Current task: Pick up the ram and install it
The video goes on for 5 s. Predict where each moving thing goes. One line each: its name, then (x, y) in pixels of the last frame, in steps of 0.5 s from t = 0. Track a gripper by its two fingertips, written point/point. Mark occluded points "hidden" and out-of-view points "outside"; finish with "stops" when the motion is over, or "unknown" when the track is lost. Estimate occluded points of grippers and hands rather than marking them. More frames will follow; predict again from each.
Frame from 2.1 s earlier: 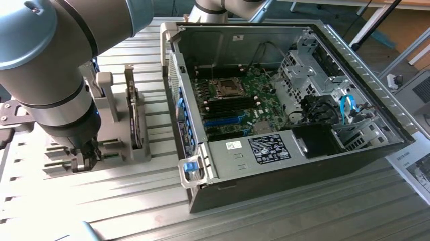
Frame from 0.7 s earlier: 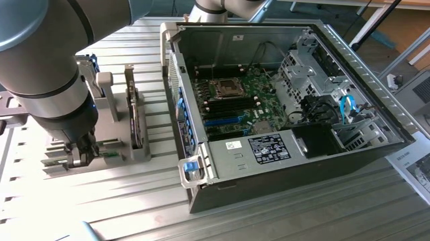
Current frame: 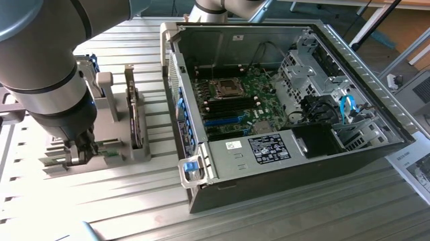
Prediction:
green RAM stick: (78, 155) (77, 154) (76, 153) (75, 152) (74, 150) (73, 148) (71, 146) (70, 144) (69, 143) (67, 141) (65, 140)
gripper: (79, 161)/(78, 162) (77, 159)/(77, 160) (76, 158)/(76, 159) (75, 156)/(75, 157) (74, 154)/(74, 155) (73, 152)/(72, 153) (71, 150)/(71, 151) (70, 148)/(70, 149) (69, 146)/(68, 147) (67, 144)/(67, 145) (66, 142)/(66, 143)

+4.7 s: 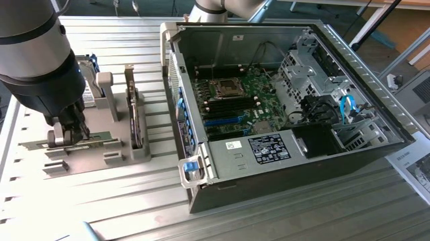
green RAM stick: (66, 141) (65, 139) (63, 137) (62, 135) (60, 133) (58, 130) (54, 127) (51, 123) (47, 118) (44, 114) (41, 110)
gripper: (67, 143)/(66, 144) (65, 141)/(65, 142) (64, 139)/(64, 140) (63, 137)/(62, 138) (61, 134)/(61, 135) (59, 131)/(58, 132) (56, 127)/(56, 128) (54, 123)/(53, 124) (51, 118)/(50, 119) (47, 113)/(46, 114) (43, 107)/(42, 108)

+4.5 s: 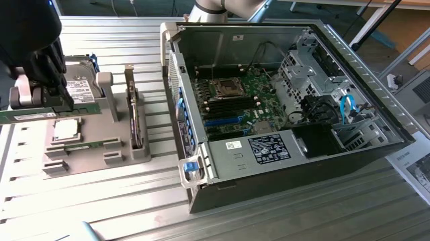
green RAM stick: (44, 114) (41, 110) (39, 107) (37, 103) (44, 103) (51, 103) (65, 102) (79, 103) (95, 103) (109, 104) (124, 105)
gripper: (47, 113)/(46, 114) (43, 107)/(42, 108) (38, 100)/(38, 101) (38, 100)/(37, 101) (41, 100)/(40, 101) (48, 101)/(48, 102) (57, 102)/(57, 103) (68, 103)/(67, 104) (81, 105)/(80, 106) (92, 107)/(91, 108) (101, 109)/(101, 110)

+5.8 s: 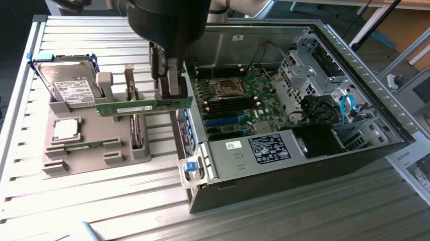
green RAM stick: (144, 106) (153, 108) (162, 109) (171, 110) (180, 110) (189, 111) (198, 112) (206, 112) (215, 112) (224, 112) (235, 113)
gripper: (119, 113)/(119, 114) (128, 114)/(128, 115) (137, 116)/(137, 117) (146, 118)/(145, 119) (155, 120)/(154, 121) (163, 122)/(162, 123) (171, 124)/(171, 125) (180, 125)/(180, 126) (189, 126)/(189, 128) (198, 128)/(198, 129) (209, 129)/(209, 131)

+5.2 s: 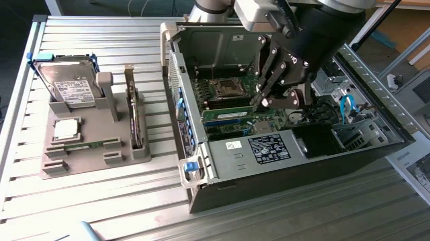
green RAM stick: (240, 113) (249, 114) (257, 114) (265, 114) (272, 114) (281, 114) (287, 114) (291, 114) stops
gripper: (213, 130)/(213, 131) (225, 132)/(226, 133) (237, 134)/(237, 135) (247, 135)/(247, 136) (257, 136)/(257, 138) (266, 138)/(267, 139) (279, 140)/(279, 141) (283, 140)/(284, 142) stops

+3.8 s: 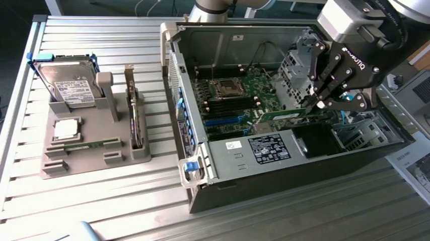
green RAM stick: (293, 114) (292, 113) (292, 112) (292, 111) (291, 110) (288, 105) (284, 98) (280, 92) (277, 85) (273, 78) (270, 72)
gripper: (285, 140)/(285, 142) (286, 140)/(286, 142) (287, 140)/(287, 142) (287, 140)/(287, 142) (286, 139)/(286, 140) (283, 132)/(284, 133) (281, 124)/(281, 125) (278, 117)/(278, 118) (276, 110)/(276, 111) (273, 103)/(273, 103) (270, 97)/(271, 98)

